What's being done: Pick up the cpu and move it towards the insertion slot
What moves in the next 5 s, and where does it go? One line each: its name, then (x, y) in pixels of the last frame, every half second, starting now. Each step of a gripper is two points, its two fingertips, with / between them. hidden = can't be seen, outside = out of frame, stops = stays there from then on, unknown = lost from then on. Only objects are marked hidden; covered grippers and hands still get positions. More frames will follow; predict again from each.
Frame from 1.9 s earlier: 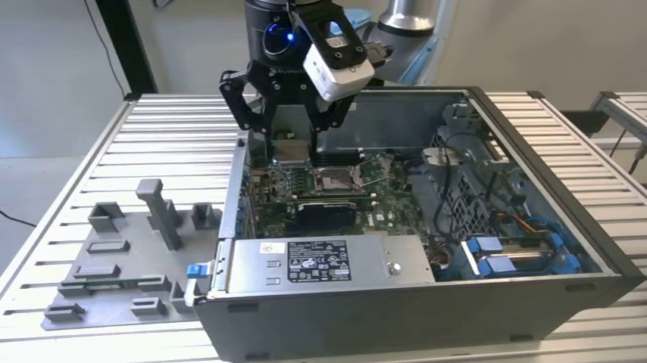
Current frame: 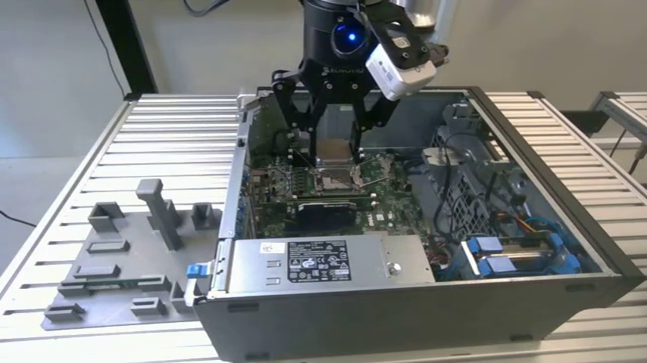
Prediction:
square CPU chip: (334, 150) (344, 150) (354, 149) (357, 149) (357, 149) (357, 147) (356, 143) (355, 139) (354, 134) (353, 128) (351, 122)
gripper: (330, 156)/(330, 156) (348, 156)/(348, 156) (354, 156)/(354, 156) (354, 156)/(354, 156) (354, 156)/(354, 156) (354, 155)/(354, 155) (353, 150)/(353, 150) (352, 145)/(352, 145) (351, 140)/(351, 140) (350, 134)/(350, 134) (349, 129)/(349, 129)

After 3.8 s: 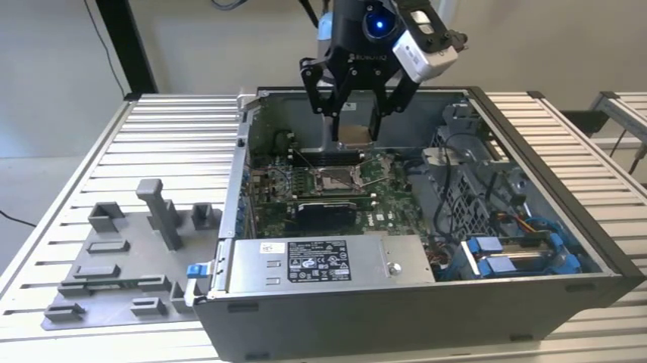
square CPU chip: (355, 136) (353, 130) (352, 125) (351, 119) (350, 114) (349, 110) (349, 107) (348, 105) stops
gripper: (351, 142)/(351, 142) (350, 136)/(350, 136) (349, 131)/(349, 131) (348, 126)/(348, 126) (347, 120)/(347, 120) (346, 115)/(346, 115) (346, 111)/(346, 111) (345, 108)/(345, 108) stops

